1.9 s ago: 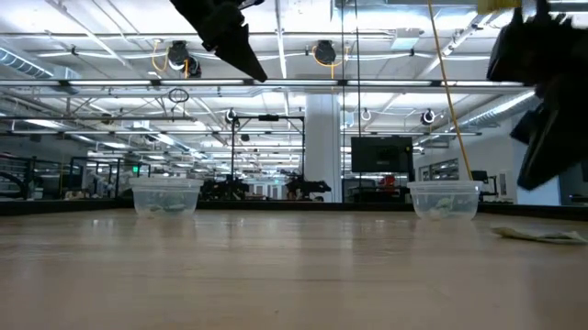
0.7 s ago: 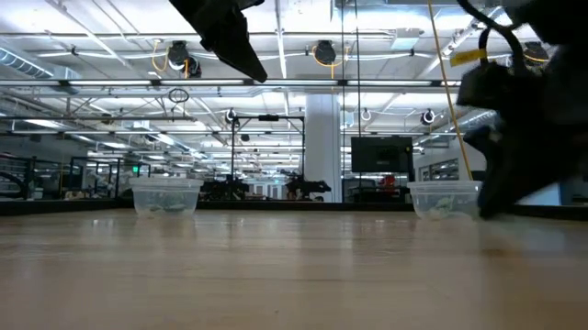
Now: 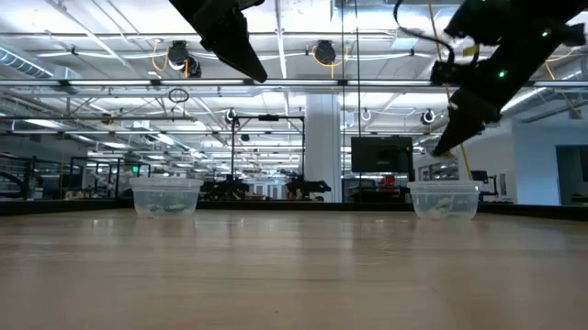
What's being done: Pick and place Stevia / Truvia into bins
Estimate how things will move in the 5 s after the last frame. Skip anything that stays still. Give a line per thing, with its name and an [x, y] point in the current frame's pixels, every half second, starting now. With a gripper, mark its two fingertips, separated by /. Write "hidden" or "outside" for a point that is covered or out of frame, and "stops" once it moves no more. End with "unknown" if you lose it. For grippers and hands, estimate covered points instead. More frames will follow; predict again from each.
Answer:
green and white sweetener packet: [439, 159] [443, 185] [446, 200] stops
green and white sweetener packet: hidden hidden hidden hidden hidden hidden hidden hidden hidden [171, 176] [166, 197]
robot's left gripper: [265, 81]/[266, 79] [265, 81]/[266, 79] [264, 83]/[263, 79] [209, 108]/[186, 95] outside outside outside outside [160, 138]/[158, 139] [169, 174]/[169, 175] [169, 187]/[167, 189]
robot's right gripper: [443, 139]/[443, 139] [445, 172]/[446, 170] [428, 145]/[431, 146] [414, 104]/[414, 110] [393, 68]/[391, 72] [366, 6]/[365, 11] [355, 24]/[354, 28] [354, 16]/[353, 21] [361, 55]/[360, 60] [367, 71]/[366, 75] [383, 103]/[381, 107]

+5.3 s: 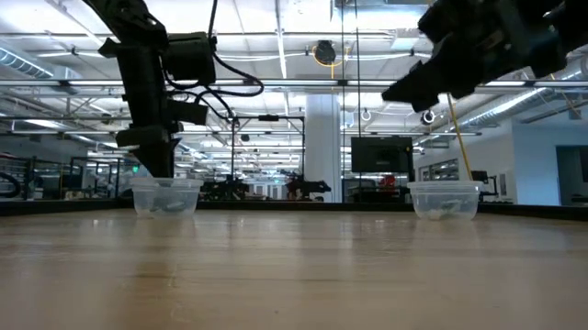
green and white sweetener packet: hidden hidden hidden hidden [501, 228] [428, 91] [441, 148] [447, 195] [451, 204] stops
robot's left gripper: [172, 182]/[169, 187] [231, 115]/[231, 115] [265, 72]/[267, 69] [266, 69]/[267, 65] [268, 67]/[268, 65] [277, 57]/[280, 55] [270, 70]/[275, 68] [266, 76]/[271, 75] [246, 88]/[250, 89] [162, 40]/[166, 34] [151, 29]/[146, 15]
robot's right gripper: [395, 91]/[389, 97] [450, 36]/[427, 51] outside outside [559, 252]/[552, 251] [444, 87]/[443, 87] [457, 146]/[458, 145] [453, 164]/[454, 161] [429, 115]/[430, 115] [452, 85]/[453, 89] [456, 73]/[452, 79]

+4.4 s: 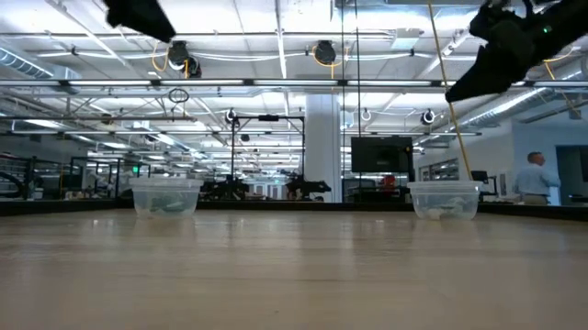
robot's left gripper: [177, 42]/[182, 38] [153, 28]/[149, 14] [131, 17]/[124, 2] [151, 66]/[147, 54] [153, 98]/[149, 88] stops
robot's right gripper: [452, 85]/[453, 87] [453, 73]/[450, 79] [462, 77]/[457, 83] [458, 87]/[454, 93] stops

